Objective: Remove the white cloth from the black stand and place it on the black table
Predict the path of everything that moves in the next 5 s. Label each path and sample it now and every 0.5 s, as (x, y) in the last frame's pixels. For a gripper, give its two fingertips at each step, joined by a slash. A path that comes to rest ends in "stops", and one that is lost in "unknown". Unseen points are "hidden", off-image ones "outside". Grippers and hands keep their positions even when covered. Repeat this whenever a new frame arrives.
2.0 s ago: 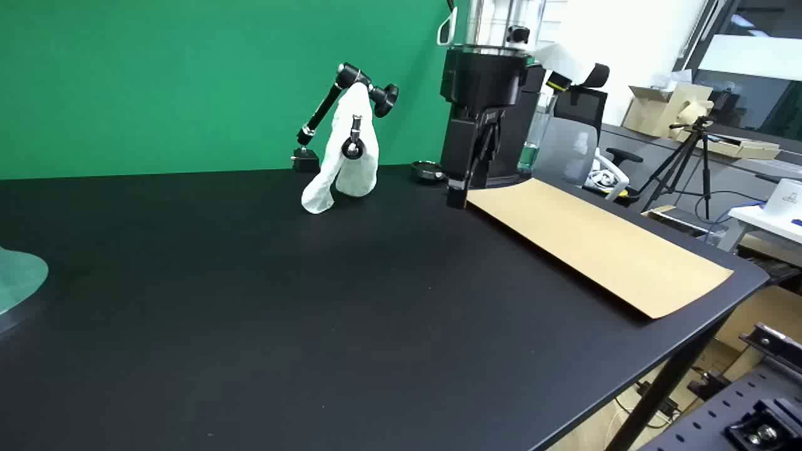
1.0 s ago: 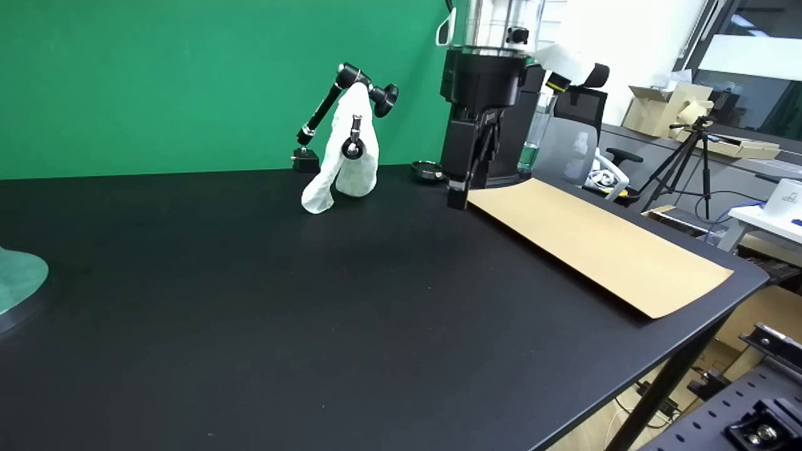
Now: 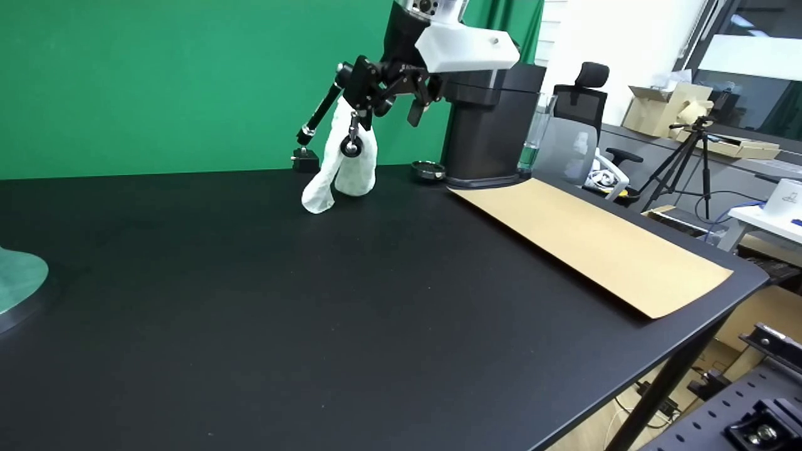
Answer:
gripper: (409, 123)/(365, 130) (406, 135)/(358, 141) (408, 132)/(359, 140) (412, 117)/(363, 129) (399, 46)/(342, 56) (406, 27)/(347, 32) (429, 55)/(376, 61) (427, 55)/(373, 60) (417, 69)/(363, 74) (406, 91)/(353, 91) (398, 107)/(346, 104)

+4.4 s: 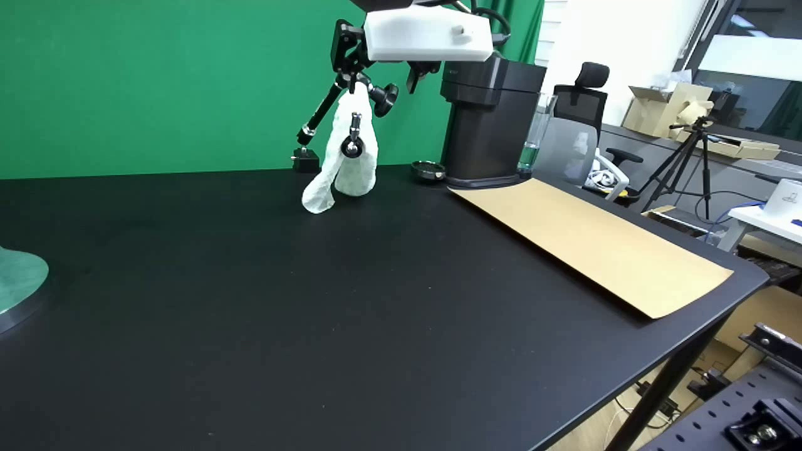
white cloth: (343, 154) (343, 154) (343, 154) (343, 153) (345, 151) (323, 141) (301, 156) (342, 208) (361, 231) (363, 263) (363, 272)
gripper: (406, 88)/(352, 89) (401, 104)/(349, 102) (377, 114)/(343, 110) (363, 116)/(350, 115) (353, 106)/(352, 106) (314, 92)/(313, 92) (284, 100)/(283, 100) (372, 180)/(371, 180) (373, 207)/(372, 207) (397, 154)/(370, 168) (407, 128)/(351, 153)

